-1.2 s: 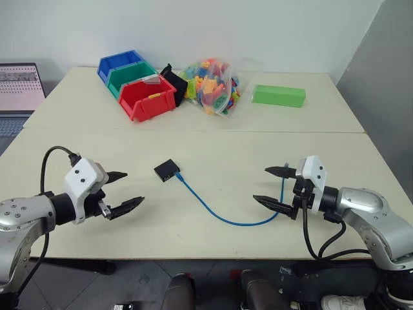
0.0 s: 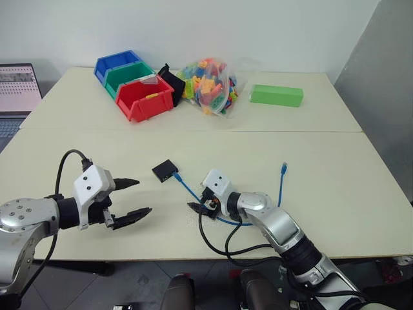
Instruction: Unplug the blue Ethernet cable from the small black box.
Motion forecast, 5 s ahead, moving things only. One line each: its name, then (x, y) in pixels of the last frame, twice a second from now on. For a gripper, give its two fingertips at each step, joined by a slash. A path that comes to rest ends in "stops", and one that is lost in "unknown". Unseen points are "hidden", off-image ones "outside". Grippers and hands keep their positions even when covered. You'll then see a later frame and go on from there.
small black box: (166, 170) (187, 176) (213, 182) (219, 183) (218, 184) (208, 182) (195, 179) (192, 181) (192, 182) (192, 191) (194, 192)
blue Ethernet cable: (235, 201) (258, 196) (287, 191) (292, 190) (292, 190) (285, 185) (276, 180) (274, 180) (274, 180) (274, 184) (275, 185)
left gripper: (140, 182)/(152, 209) (146, 182)/(157, 208) (153, 180)/(163, 207) (159, 184)/(168, 211) (163, 186)/(172, 212) (176, 180)/(184, 201) (192, 173)/(198, 187) (196, 178)/(197, 184) (195, 180)/(197, 186) (195, 189)/(196, 194) (196, 190)/(197, 194)
right gripper: (201, 193)/(187, 203) (222, 197)/(216, 201) (253, 197)/(250, 200) (247, 188)/(241, 197) (234, 183)/(229, 190) (221, 176)/(220, 182) (207, 167)/(208, 175) (204, 168)/(205, 175) (207, 168)/(208, 177) (216, 171)/(214, 188) (210, 179)/(208, 192)

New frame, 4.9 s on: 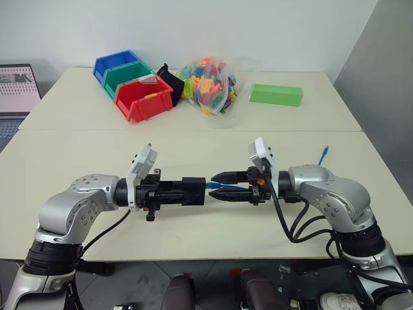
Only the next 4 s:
small black box: (194, 191) (194, 193) (194, 194) (190, 193) (182, 179) (165, 154) (142, 142) (141, 145) (141, 147)
blue Ethernet cable: (275, 185) (275, 186) (275, 187) (283, 187) (301, 178) (310, 176) stops
left gripper: (196, 190)/(197, 194) (196, 191)/(197, 195) (197, 192)/(197, 197) (193, 191)/(193, 196) (184, 177)/(185, 182) (166, 150)/(170, 154) (137, 141)/(146, 147) (125, 159)/(140, 168) (114, 170)/(133, 183)
right gripper: (210, 179)/(208, 193) (210, 181)/(209, 192) (210, 185)/(209, 192) (227, 181)/(226, 185) (254, 154)/(253, 157) (250, 145)/(245, 154) (236, 148)/(226, 166) (242, 155)/(233, 172) (255, 158)/(246, 175)

